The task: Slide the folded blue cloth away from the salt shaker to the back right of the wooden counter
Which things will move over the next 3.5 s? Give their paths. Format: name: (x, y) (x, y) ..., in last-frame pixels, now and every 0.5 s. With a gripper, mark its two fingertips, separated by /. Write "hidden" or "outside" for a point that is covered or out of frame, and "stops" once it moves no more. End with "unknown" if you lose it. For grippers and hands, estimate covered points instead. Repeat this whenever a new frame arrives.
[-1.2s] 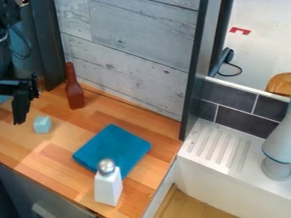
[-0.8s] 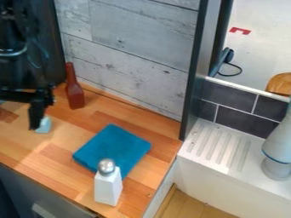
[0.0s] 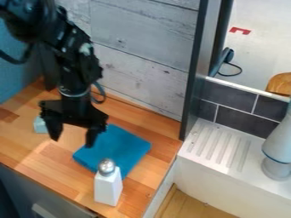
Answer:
folded blue cloth: (113, 151) (113, 151) (114, 151) (118, 149) (126, 138) (139, 125) (141, 127) (142, 129)
black robot gripper: (55, 140)/(89, 147) (75, 141)/(106, 146) (84, 146)/(113, 150) (99, 151)/(127, 155) (108, 139)/(135, 143) (123, 126)/(148, 128) (123, 119)/(150, 121) (110, 119)/(141, 120)

